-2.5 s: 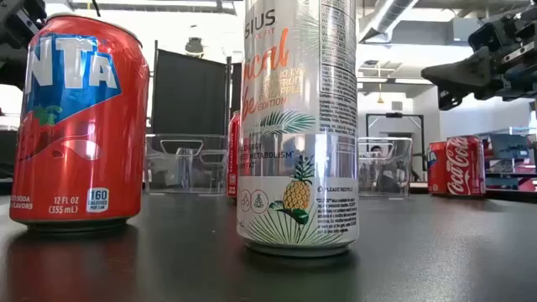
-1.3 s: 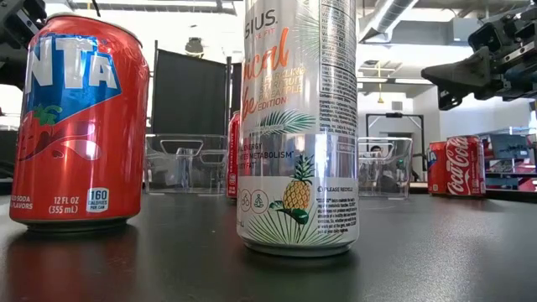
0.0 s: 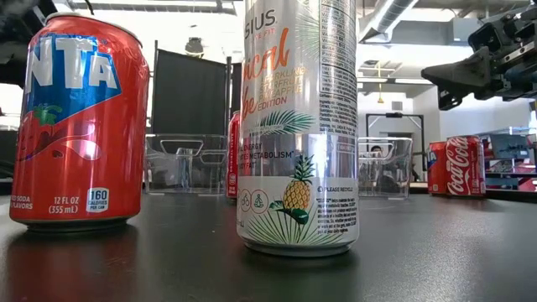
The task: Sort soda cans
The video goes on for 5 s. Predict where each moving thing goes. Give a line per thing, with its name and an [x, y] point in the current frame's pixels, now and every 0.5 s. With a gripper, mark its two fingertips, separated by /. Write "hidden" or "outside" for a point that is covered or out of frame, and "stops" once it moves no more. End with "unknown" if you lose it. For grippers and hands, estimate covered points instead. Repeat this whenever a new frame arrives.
robot's left gripper: [133, 75]/[133, 75] [141, 78]/[139, 72] [146, 77]/[143, 65] [152, 40]/[157, 32] [129, 41]/[137, 35] [134, 61]/[146, 52] [143, 80]/[161, 75] [127, 78]/[145, 76] [117, 93]/[139, 94] [111, 109]/[141, 116] [105, 121]/[138, 133]
robot's right gripper: [426, 73]/[426, 73] [426, 73]/[426, 73] [426, 73]/[426, 73] [425, 62]/[425, 62] [413, 94]/[413, 94] [416, 64]/[416, 64] [421, 42]/[421, 42] [418, 43]/[417, 55] [399, 50]/[399, 80] [395, 52]/[394, 81] [394, 52]/[393, 82]

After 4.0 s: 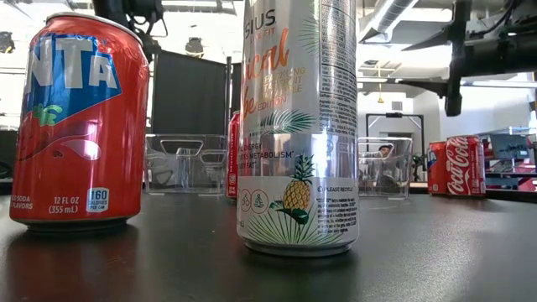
red Fanta can: hidden hidden hidden hidden hidden hidden [166, 101] [187, 96] [204, 127] [201, 152] [200, 158]
robot's left gripper: [117, 93]/[139, 94] [111, 109]/[141, 116] [105, 121]/[138, 133] [101, 136]/[136, 147] [114, 146]/[146, 154] [127, 145]/[153, 150] [147, 99]/[167, 101] [180, 88]/[197, 88] [197, 118]/[212, 121] [194, 140]/[210, 144] [188, 151]/[205, 157]
robot's right gripper: [399, 50]/[399, 80] [395, 52]/[394, 81] [394, 52]/[393, 82] [389, 63]/[390, 92] [389, 63]/[390, 92] [389, 74]/[393, 102] [388, 77]/[393, 104] [389, 74]/[393, 103] [390, 71]/[394, 100] [393, 75]/[398, 105] [393, 81]/[399, 110]

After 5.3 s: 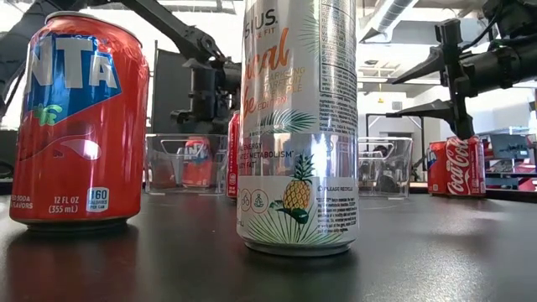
red Fanta can: [81, 124] [81, 124] [81, 124] [81, 124] [81, 124] [81, 124] [81, 124] [81, 124] [85, 125] [96, 126] [122, 90]
robot's left gripper: [189, 148]/[209, 154] [187, 107]/[206, 110] [165, 56]/[181, 51] [127, 24]/[140, 7] [119, 15]/outside [122, 15]/outside outside [141, 41]/outside [149, 73]/[105, 29] [137, 94]/[103, 67] [151, 74]/[145, 51]
robot's right gripper: [393, 80]/[399, 110] [392, 79]/[398, 109] [393, 46]/[392, 71] [395, 32]/[394, 41] [380, 31]/[380, 40] outside/[386, 9] outside/[382, 35] outside/[390, 32] outside/[391, 31] outside/[397, 28] outside/[399, 29]

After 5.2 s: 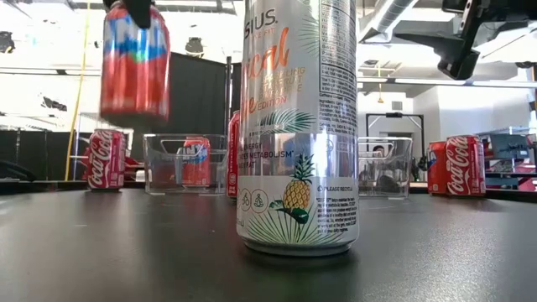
red Fanta can: [135, 65] [165, 73] [201, 92] [220, 121] [224, 148] [223, 159] [223, 161] stops
robot's left gripper: [147, 51]/[148, 28] [162, 62]/[176, 50] [198, 76]/[210, 71] [218, 112]/[226, 110] [221, 136]/[227, 136] [216, 147]/[222, 149] [222, 145]/[229, 147] [218, 145]/[226, 148] [214, 136]/[223, 142] [199, 78]/[212, 77] [164, 52]/[175, 39]
robot's right gripper: outside/[397, 32] outside/[389, 39] outside/[387, 45] outside/[387, 49] [385, 1]/[384, 57] [385, 3]/[385, 59] [383, 6]/[384, 61] [383, 6]/[384, 61] [384, 5]/[385, 60] [383, 6]/[384, 61] [382, 3]/[380, 60]

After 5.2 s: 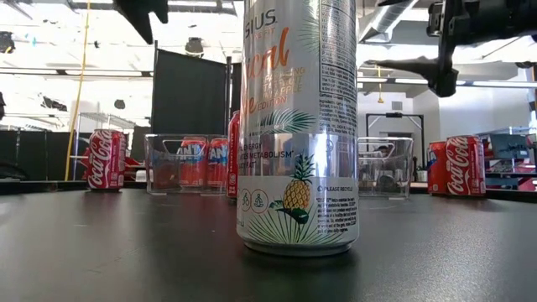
red Fanta can: hidden hidden hidden hidden hidden [0, 113] [64, 82] [131, 75] [175, 92] [178, 118] [183, 153]
robot's left gripper: [151, 43]/[164, 25] [25, 26]/[46, 4] outside outside outside outside [65, 73]/[76, 55] [124, 70]/[136, 57] [168, 81]/[184, 74] [168, 105]/[183, 105] [174, 137]/[187, 141]
robot's right gripper: [381, 6]/[379, 61] [379, 13]/[379, 68] [376, 15]/[375, 70] [378, 13]/[376, 68] [375, 16]/[374, 70] [375, 15]/[375, 70] [375, 16]/[375, 70] [375, 16]/[375, 70] [374, 18]/[375, 71] [373, 19]/[375, 72] [378, 13]/[378, 69]

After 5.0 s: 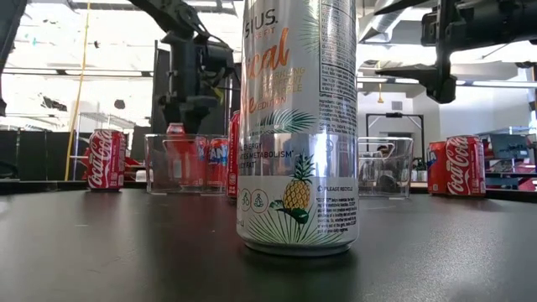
red Fanta can: [183, 153] [185, 157] [186, 162] stops
robot's left gripper: [174, 137]/[187, 141] [173, 140]/[189, 144] [174, 140]/[190, 144] [177, 114]/[193, 115] [187, 83]/[204, 75] [197, 77]/[210, 67] [194, 77]/[200, 70] [191, 78]/[196, 72] [192, 78]/[196, 73] [197, 75]/[201, 70] [193, 77]/[198, 72]
robot's right gripper: [378, 13]/[378, 69] [380, 14]/[381, 69] [379, 15]/[381, 69] outside/[374, 44] [374, 46]/[394, 72] [410, 84]/[436, 96] [442, 112]/[475, 114] [437, 124]/[468, 125] [435, 123]/[464, 125] [437, 125]/[464, 119] [429, 137]/[456, 130]

